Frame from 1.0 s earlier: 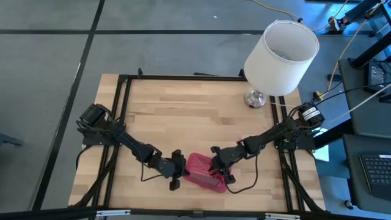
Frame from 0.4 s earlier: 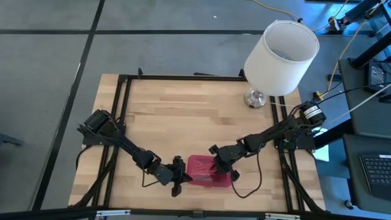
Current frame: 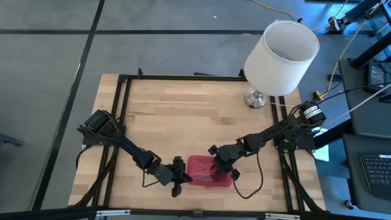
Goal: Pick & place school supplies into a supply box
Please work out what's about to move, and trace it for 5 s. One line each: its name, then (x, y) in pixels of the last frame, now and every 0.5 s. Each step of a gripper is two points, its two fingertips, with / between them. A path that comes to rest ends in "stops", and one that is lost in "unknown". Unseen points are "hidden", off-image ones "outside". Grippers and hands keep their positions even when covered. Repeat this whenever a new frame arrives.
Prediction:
robot's left gripper: (191, 181)/(191, 181) (191, 182)/(191, 182) (191, 183)/(191, 183) (190, 181)/(190, 181) (182, 164)/(181, 164) (173, 145)/(173, 145) (166, 135)/(166, 135) (166, 133)/(166, 133) (161, 128)/(160, 128) (155, 124)/(154, 124) (154, 121)/(154, 121)
robot's right gripper: (215, 171)/(213, 168) (216, 172)/(213, 169) (217, 172)/(214, 169) (223, 177)/(219, 173) (246, 173)/(243, 169) (251, 161)/(248, 157) (252, 155)/(249, 151) (254, 153)/(252, 149) stops

